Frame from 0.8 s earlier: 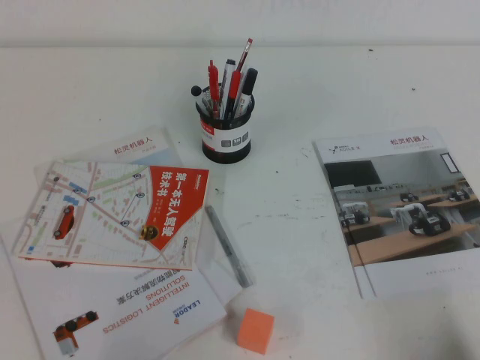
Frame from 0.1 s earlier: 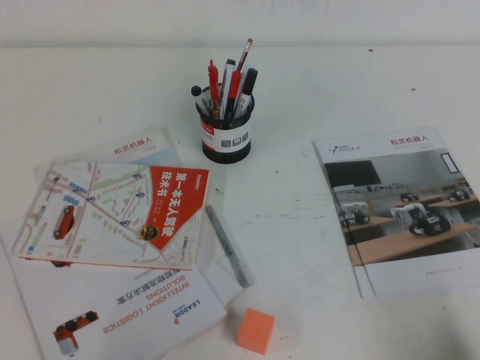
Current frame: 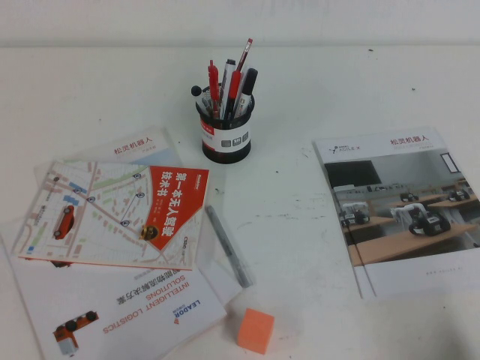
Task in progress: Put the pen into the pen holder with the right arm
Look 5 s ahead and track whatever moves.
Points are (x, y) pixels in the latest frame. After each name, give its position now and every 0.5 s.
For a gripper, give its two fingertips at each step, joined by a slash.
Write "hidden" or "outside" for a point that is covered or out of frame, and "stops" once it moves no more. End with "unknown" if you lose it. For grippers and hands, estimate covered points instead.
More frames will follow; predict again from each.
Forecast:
gray translucent pen: (229, 246) (229, 246) (229, 246) (229, 246) (229, 246) (229, 246) (229, 246) (232, 244) (235, 243) (268, 160) (263, 62)
black robot gripper: outside outside outside outside (365, 218)/(372, 210) (303, 233)/(314, 226) (227, 252)/(241, 247) (234, 256)/(246, 251) (241, 261)/(251, 255) (270, 185)/(279, 177) (255, 74)/(268, 68)

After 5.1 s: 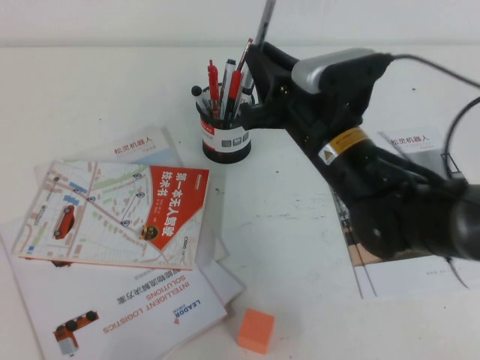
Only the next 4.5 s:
gray translucent pen: (259, 42) (227, 51) (223, 84) (221, 110) stops
black robot gripper: (251, 50)/(264, 45) (221, 65)/(233, 60) (244, 34)/(255, 27) (279, 26)/(291, 17) (349, 92)/(359, 83) outside outside outside outside outside

